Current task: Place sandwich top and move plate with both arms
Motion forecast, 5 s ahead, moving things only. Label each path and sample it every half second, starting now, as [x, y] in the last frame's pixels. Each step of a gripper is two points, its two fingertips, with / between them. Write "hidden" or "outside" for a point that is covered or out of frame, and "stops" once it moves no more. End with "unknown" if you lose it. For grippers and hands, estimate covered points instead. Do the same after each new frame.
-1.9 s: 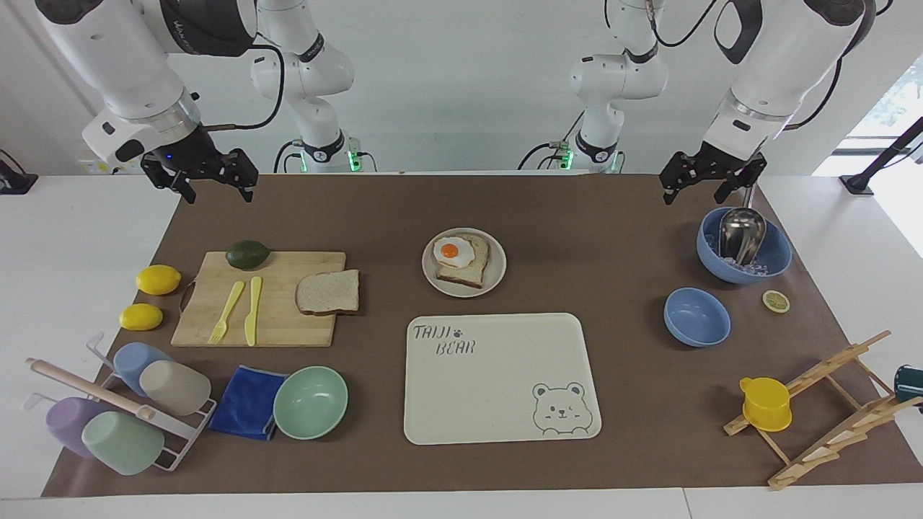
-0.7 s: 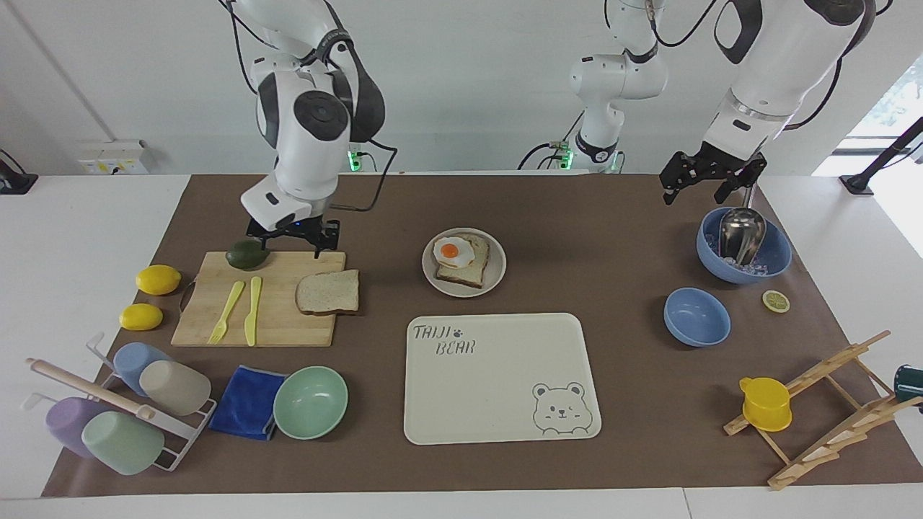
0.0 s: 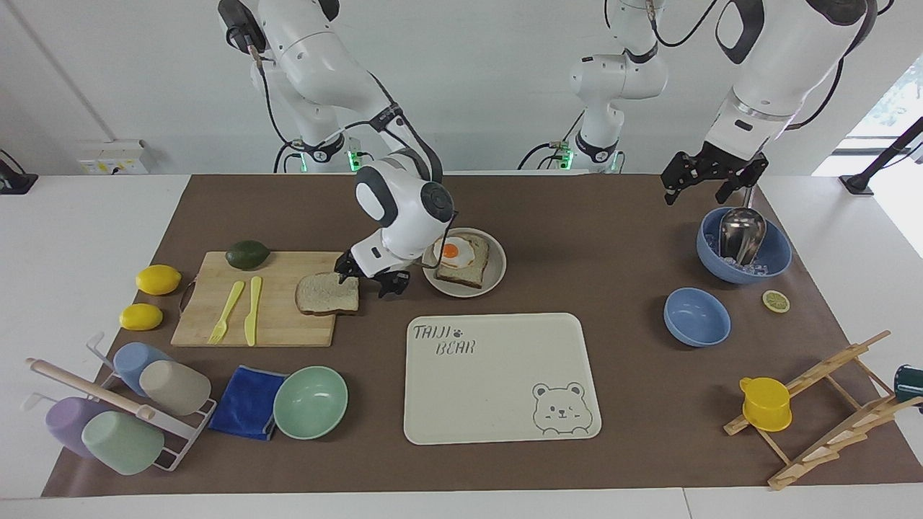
plain bread slice: [327, 293] [327, 293] [327, 293] [327, 293] [327, 293] [355, 275] [393, 247] [427, 244] [435, 251] [443, 254] [450, 252]
robot's right gripper: [342, 282]/[378, 295] [337, 282]/[373, 295] [333, 279]/[368, 291] [331, 279]/[360, 288] [338, 281]/[345, 283] [366, 257]/[371, 259] [402, 216]/[407, 217] [427, 232]/[432, 232] [436, 243]/[440, 243] [448, 231]/[452, 231] [451, 233]/[455, 233]

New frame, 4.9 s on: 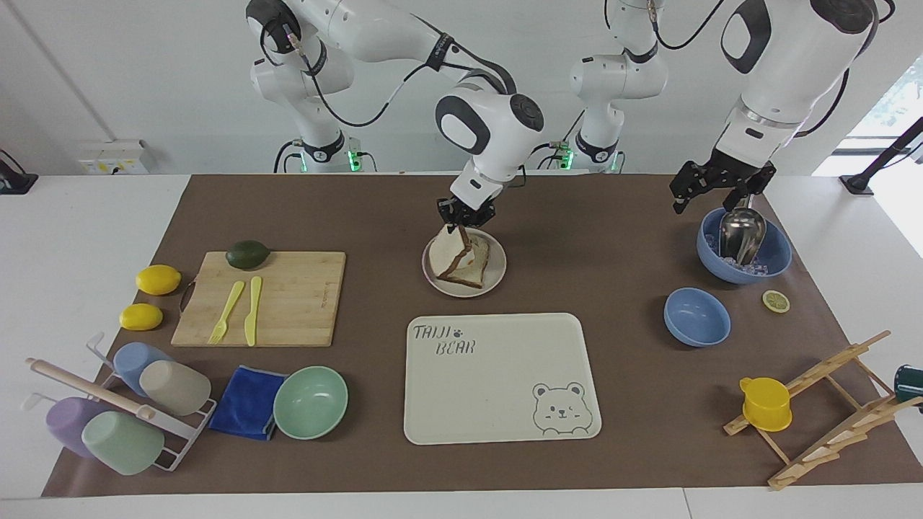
robot's left gripper: [681, 210]/[727, 207] [679, 211]/[725, 209] [677, 216]/[722, 213] [639, 234]/[682, 233] [563, 254]/[603, 256] [511, 258]/[547, 262] [498, 256]/[531, 261] [496, 255]/[521, 258] [494, 256]/[512, 257] [496, 256]/[508, 257] [501, 257]/[503, 257]
robot's right gripper: [450, 231]/[454, 232] [455, 236]/[466, 237] [455, 232]/[494, 235] [370, 244]/[417, 249] [277, 218]/[326, 224] [189, 221]/[239, 224] [174, 220]/[224, 223] [177, 205]/[226, 207] [174, 209]/[223, 211] [185, 210]/[236, 210] [202, 212]/[255, 209]

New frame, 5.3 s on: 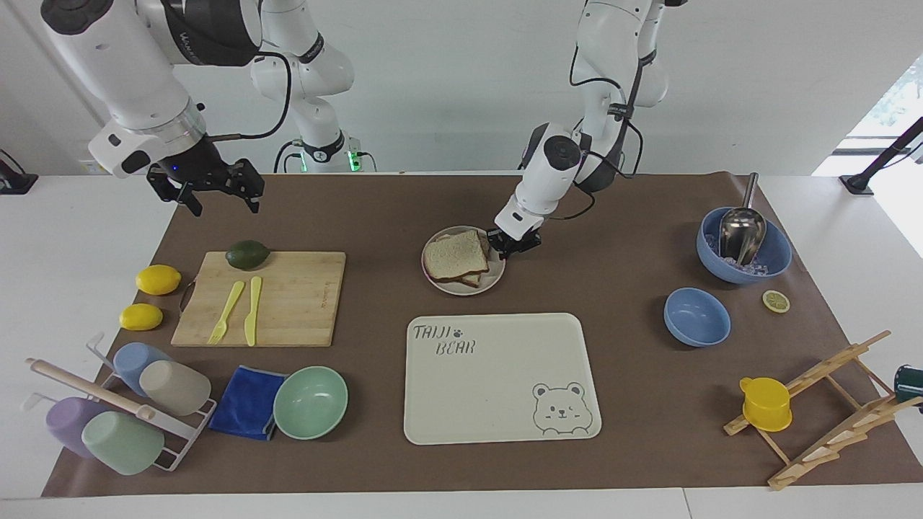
plain bread slice: [456, 255] [456, 261] [465, 272] [480, 320] [495, 366] stops
round white plate: [463, 261] [465, 266] [474, 275] [489, 322] [503, 367] stops
bread slice with fried egg: [460, 259] [461, 264] [471, 275] [486, 321] [500, 365] stops
robot's left gripper: [501, 257]/[502, 257] [502, 258]/[504, 258] [519, 266]/[520, 266] [535, 306]/[537, 306] [550, 352]/[551, 352] [547, 359]/[549, 359] [541, 362]/[561, 361] [596, 355]/[636, 352] [662, 297]/[707, 291] [683, 209]/[728, 203] [660, 200]/[704, 195]

